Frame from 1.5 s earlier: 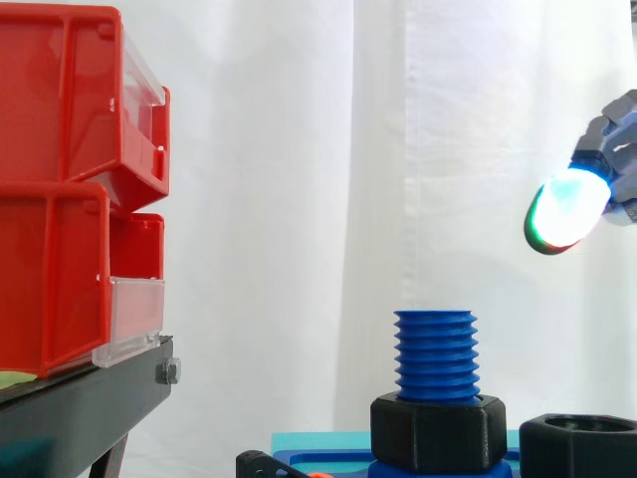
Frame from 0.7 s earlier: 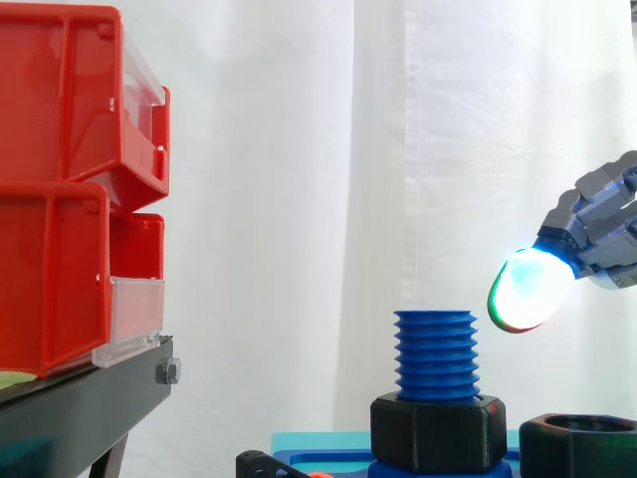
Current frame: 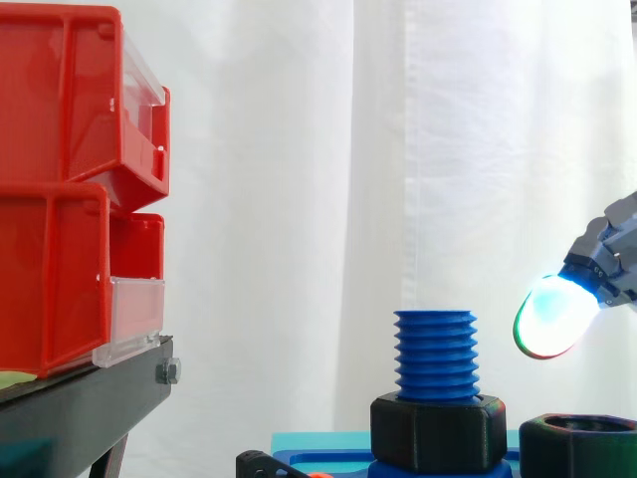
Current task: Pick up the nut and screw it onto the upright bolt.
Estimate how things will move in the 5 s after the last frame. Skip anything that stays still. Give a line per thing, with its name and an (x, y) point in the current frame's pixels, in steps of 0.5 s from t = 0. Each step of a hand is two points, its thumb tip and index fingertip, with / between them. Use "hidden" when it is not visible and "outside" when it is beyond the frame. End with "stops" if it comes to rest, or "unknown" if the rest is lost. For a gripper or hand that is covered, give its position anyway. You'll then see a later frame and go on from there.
black hex nut: (588, 452) (588, 452) (588, 452) (588, 452) (588, 452) (588, 452) (588, 452) (588, 452) (586, 448) (596, 438) (577, 291)
five-fingered robot hand: (635, 309)/(533, 348) (635, 335)/(531, 375) (635, 361)/(529, 403) (635, 394)/(529, 423) (635, 419)/(538, 434) (635, 425)/(539, 436) (635, 437)/(530, 440) (632, 453)/(519, 444) (628, 452)/(535, 445) (635, 436)/(551, 435) (617, 273)/(524, 311)

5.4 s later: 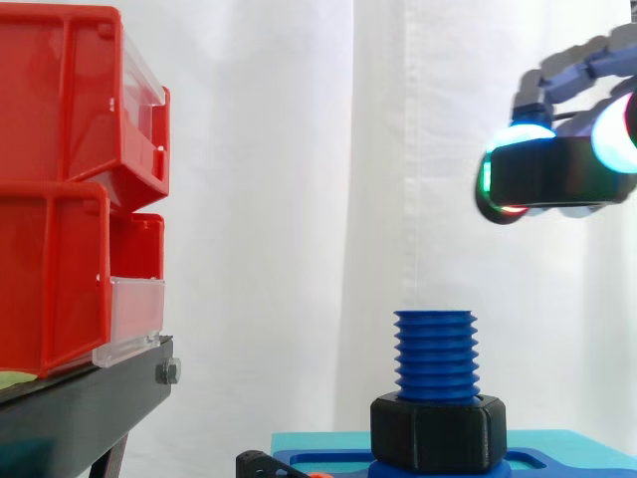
black hex nut: (562, 173) (445, 172) (420, 208) (439, 256) (448, 274) (438, 265) (435, 278) (429, 284) (431, 296) (428, 297) (426, 299)
five-fingered robot hand: (601, 142)/(502, 211) (484, 148)/(400, 210) (459, 185)/(375, 242) (478, 233)/(390, 286) (487, 252)/(395, 302) (476, 242)/(388, 294) (469, 254)/(384, 313) (456, 251)/(378, 330) (464, 264)/(377, 328) (467, 264)/(384, 335) (470, 265)/(390, 342)

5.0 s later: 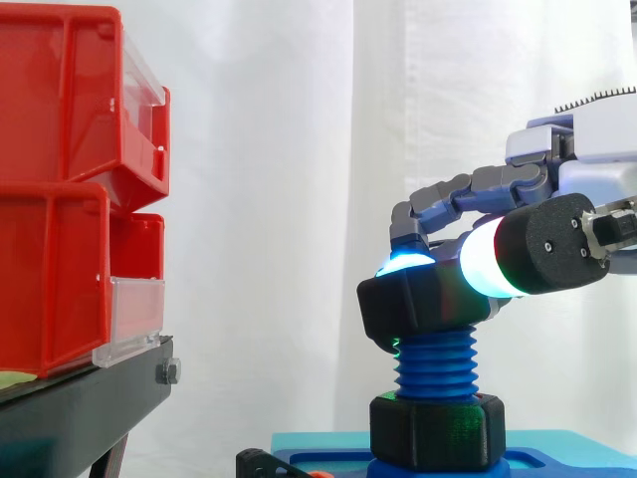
black hex nut: (426, 299) (426, 299) (427, 301) (428, 307) (430, 308) (432, 308) (433, 308) (434, 309) (437, 312) (440, 315) (439, 321)
five-fingered robot hand: (470, 265)/(390, 342) (470, 266)/(390, 344) (478, 275)/(394, 352) (484, 287)/(378, 357) (470, 254)/(352, 328) (450, 209)/(324, 292) (426, 132)/(292, 276) (412, 97)/(288, 294) (418, 155)/(333, 339) (423, 213)/(377, 384) (414, 168)/(368, 346)

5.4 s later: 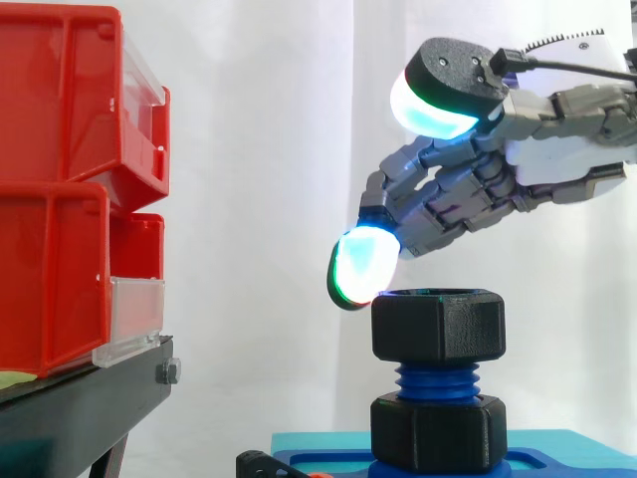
five-fingered robot hand: (403, 112)/(349, 299) (386, 43)/(285, 253) (367, 12)/(221, 250) (392, 82)/(271, 343) (405, 134)/(305, 374) (410, 165)/(339, 377) (417, 196)/(377, 379) (432, 157)/(406, 313) (417, 51)/(310, 214) (402, 4)/(248, 209) (419, 64)/(264, 280)

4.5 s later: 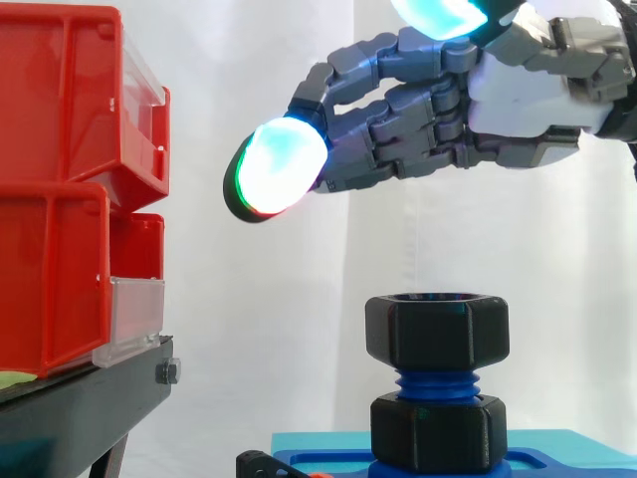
five-fingered robot hand: (402, 4)/(248, 209) (419, 64)/(264, 280) (433, 109)/(289, 325) (438, 136)/(309, 349) (433, 161)/(336, 352) (432, 169)/(356, 328) (434, 90)/(328, 241) (445, 21)/(299, 203) (453, 14)/(280, 213) (452, 76)/(276, 273) (442, 138)/(275, 332)

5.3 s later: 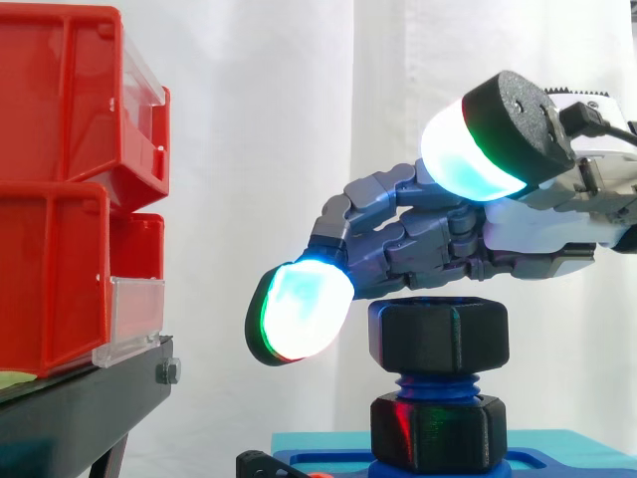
five-fingered robot hand: (434, 160)/(272, 354) (427, 163)/(315, 353) (428, 197)/(379, 347) (434, 173)/(387, 307) (438, 100)/(343, 245) (442, 28)/(298, 183) (443, 8)/(260, 208) (454, 54)/(260, 267) (468, 124)/(287, 325) (469, 155)/(320, 344) (470, 179)/(346, 360)

